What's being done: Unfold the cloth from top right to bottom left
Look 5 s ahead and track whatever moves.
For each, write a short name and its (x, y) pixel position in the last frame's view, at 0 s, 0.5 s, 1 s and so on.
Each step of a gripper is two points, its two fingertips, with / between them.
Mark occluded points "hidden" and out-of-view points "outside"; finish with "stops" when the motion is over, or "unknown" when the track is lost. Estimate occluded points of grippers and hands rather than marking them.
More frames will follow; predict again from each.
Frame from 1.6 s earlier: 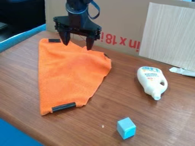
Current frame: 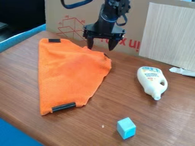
orange cloth: (69, 73) (69, 73) (69, 73) (69, 73) (69, 73) (69, 73) (67, 73) (62, 75) (53, 75) (40, 72) (33, 75)
white spool: hidden hidden hidden hidden hidden hidden hidden (78, 61) (77, 62) (78, 63) (81, 69)
black robot gripper: (90, 49)/(110, 51) (95, 51)/(114, 53) (95, 53)/(114, 55) (94, 57)/(110, 59) (97, 59)/(107, 61) (100, 60)/(103, 60) (87, 52)/(91, 53) (61, 51)/(66, 52) (28, 59)/(33, 59) (3, 62)/(6, 63) outside

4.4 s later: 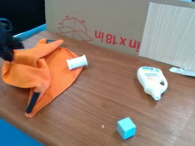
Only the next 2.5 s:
orange cloth: (43, 72) (34, 74) (28, 76) (24, 77) (20, 77) (20, 79)
white spool: (77, 62) (80, 68) (82, 71) (81, 70) (80, 70) (79, 70)

